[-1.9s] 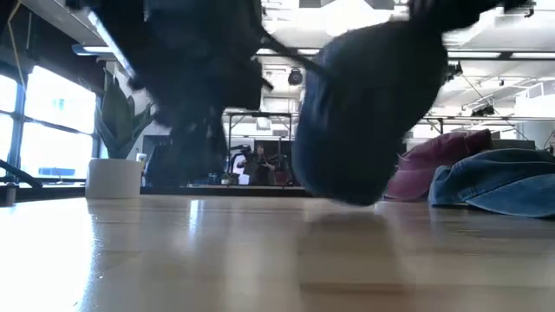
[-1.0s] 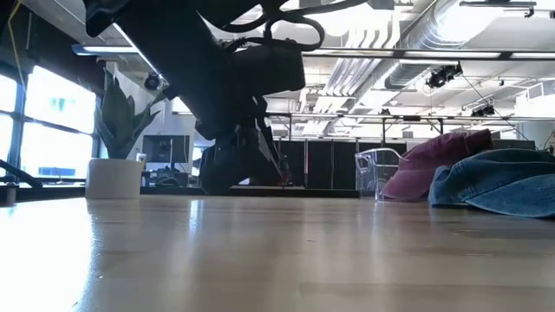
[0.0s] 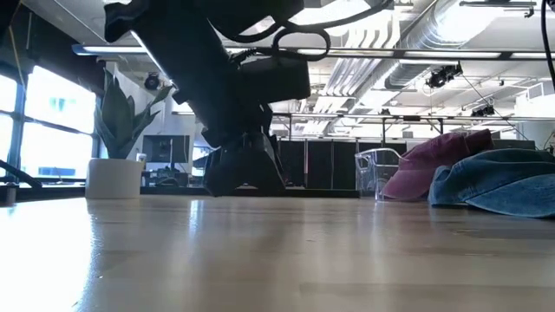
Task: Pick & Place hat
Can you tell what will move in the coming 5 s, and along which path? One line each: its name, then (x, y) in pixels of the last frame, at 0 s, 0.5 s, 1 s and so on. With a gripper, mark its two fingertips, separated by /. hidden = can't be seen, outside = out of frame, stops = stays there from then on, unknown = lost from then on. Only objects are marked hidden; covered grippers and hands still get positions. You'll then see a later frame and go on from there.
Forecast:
blue denim cap: (499, 183) (499, 183) (499, 183) (499, 183) (499, 183) (496, 182) (492, 181) (487, 180) (374, 159) (324, 168) (319, 177)
small black case: hidden hidden hidden hidden hidden hidden hidden hidden (444, 204) (433, 205) (432, 205)
robot's left gripper: (279, 174)/(282, 191) (282, 174)/(284, 192) (282, 174)/(285, 191) (274, 177)/(277, 194) (268, 193)/(272, 209) (269, 195)/(272, 211) (269, 195)/(272, 211) (241, 166)/(241, 184) (184, 103)/(189, 117) (189, 100)/(196, 114) (212, 124)/(215, 140)
robot's right gripper: outside outside outside outside (438, 49)/(428, 60) (448, 147)/(425, 147) (465, 171)/(443, 172) (433, 161)/(431, 161) (344, 77)/(344, 76) (358, 178)/(353, 176) (369, 125)/(350, 123)

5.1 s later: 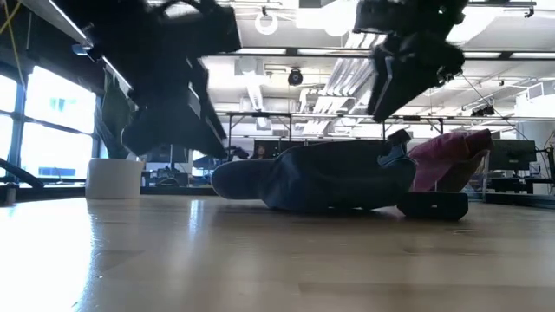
blue denim cap: (319, 177) (306, 179) (273, 172) (272, 169) (270, 166) (269, 165) (292, 169) (307, 140) (305, 133) stops
robot's left gripper: (224, 139)/(226, 155) (217, 139)/(223, 155) (238, 111)/(242, 125) (289, 148)/(272, 145) (269, 101)/(258, 105) (222, 94)/(223, 103) (213, 90)/(219, 98) (236, 49)/(245, 53) (239, 17)/(251, 25) (241, 49)/(253, 43) (240, 86)/(252, 82)
robot's right gripper: (378, 122)/(369, 116) (390, 147)/(373, 153) (356, 97)/(343, 101) (333, 130)/(330, 133) (340, 132)/(337, 136) (318, 162)/(322, 179) (304, 163)/(305, 164) (308, 53)/(309, 54) (303, 63)/(303, 63) (303, 65)/(303, 66) (306, 66)/(307, 66)

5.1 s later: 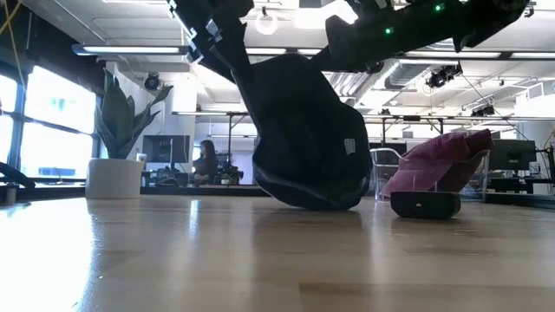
blue denim cap: (304, 135) (300, 124) (301, 120) (292, 122) (275, 128) (268, 124) (272, 117) (271, 117) (290, 94) (325, 56) (360, 19)
robot's left gripper: (244, 85)/(253, 81) (251, 77)/(252, 77) (258, 69)/(258, 69) (259, 42)/(260, 42) (231, 74)/(231, 74) (226, 37)/(226, 37) (227, 31)/(227, 32) (228, 31)/(228, 31) (208, 47)/(207, 48) (213, 1)/(213, 1) outside
robot's right gripper: (306, 65)/(307, 65) (318, 62)/(324, 59) (342, 68)/(343, 62) (343, 61)/(343, 60) (383, 51)/(370, 55) (344, 117)/(336, 106) (326, 134)/(324, 131) (309, 154)/(309, 153) (370, 97)/(368, 98) (378, 62)/(370, 74) (419, 58)/(401, 75)

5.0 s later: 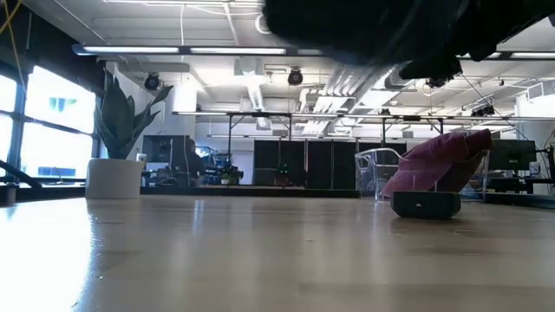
blue denim cap: (360, 19) (258, 135) (272, 163) (270, 165) (278, 167) (308, 161) (325, 156) (326, 156) (320, 162) (313, 159) (313, 159)
robot's left gripper: outside (228, 64)/(229, 60) (235, 97)/(240, 91) (194, 134)/(186, 136) (191, 145)/(185, 146) (228, 94)/(221, 95) (280, 109)/(266, 115) (276, 158)/(267, 162) (278, 139)/(279, 138) (284, 131)/(287, 121) (232, 113)/(239, 111)
robot's right gripper: (419, 58)/(401, 75) (419, 54)/(401, 72) (428, 67)/(402, 81) (377, 100)/(352, 104) (327, 154)/(307, 156) (355, 120)/(350, 122) (392, 115)/(389, 116) (383, 134)/(380, 135) (372, 160)/(370, 160) (410, 100)/(391, 110) (445, 104)/(419, 111)

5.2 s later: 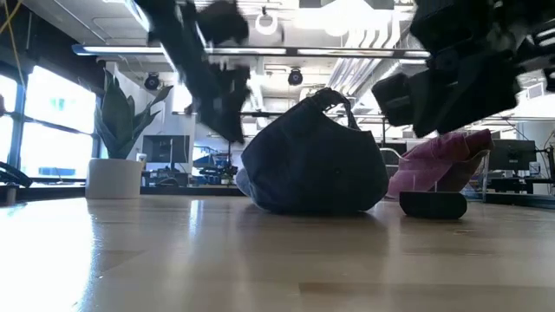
blue denim cap: (313, 159) (307, 164) (297, 175) (296, 180) (313, 183) (339, 186) (336, 185) (318, 179) (343, 185) (343, 185) (327, 175)
small black case: (433, 205) (433, 205) (433, 205) (433, 205) (430, 202) (426, 199) (428, 202) (434, 205) (435, 205) (435, 205) (416, 197)
robot's left gripper: (234, 142)/(243, 143) (258, 196)/(263, 196) (290, 178)/(292, 179) (235, 163)/(241, 169) (249, 196)/(253, 201) (262, 195)/(262, 202) (262, 196)/(262, 202) (267, 194)/(267, 199) (267, 194)/(267, 199) (267, 195)/(267, 200) (263, 173)/(266, 182)
robot's right gripper: (433, 130)/(415, 133) (334, 142)/(334, 142) (325, 183)/(324, 183) (332, 184)/(332, 184) (312, 175)/(312, 175) (310, 139)/(310, 139) (402, 163)/(398, 164) (314, 159)/(311, 160) (381, 131)/(360, 135) (441, 191)/(406, 173) (391, 171)/(389, 170)

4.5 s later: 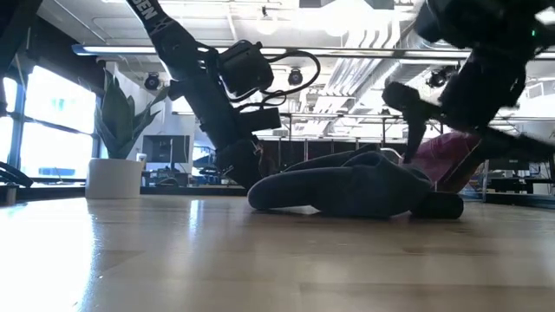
blue denim cap: (343, 185) (327, 175) (313, 149) (308, 167) (296, 168) (273, 162) (258, 171) (258, 183) (250, 179) (240, 170) (230, 175)
small black case: (435, 205) (416, 197) (399, 199) (397, 199) (406, 209) (408, 209) (408, 209) (408, 209) (400, 209) (391, 209) (389, 210)
robot's left gripper: (267, 195)/(267, 200) (263, 173)/(266, 182) (275, 81)/(276, 92) (278, 106)/(258, 117) (221, 188)/(199, 206) (219, 105)/(211, 110) (265, 122)/(244, 130) (219, 202)/(194, 219) (183, 179)/(183, 179) (211, 133)/(210, 134) (245, 113)/(215, 124)
robot's right gripper: (441, 191)/(406, 173) (391, 171)/(389, 170) (373, 122)/(371, 122) (375, 152)/(370, 152) (400, 162)/(396, 163) (319, 126)/(315, 125) (360, 167)/(335, 158) (382, 179)/(351, 164) (353, 200)/(317, 167) (324, 197)/(321, 195) (318, 173)/(318, 172)

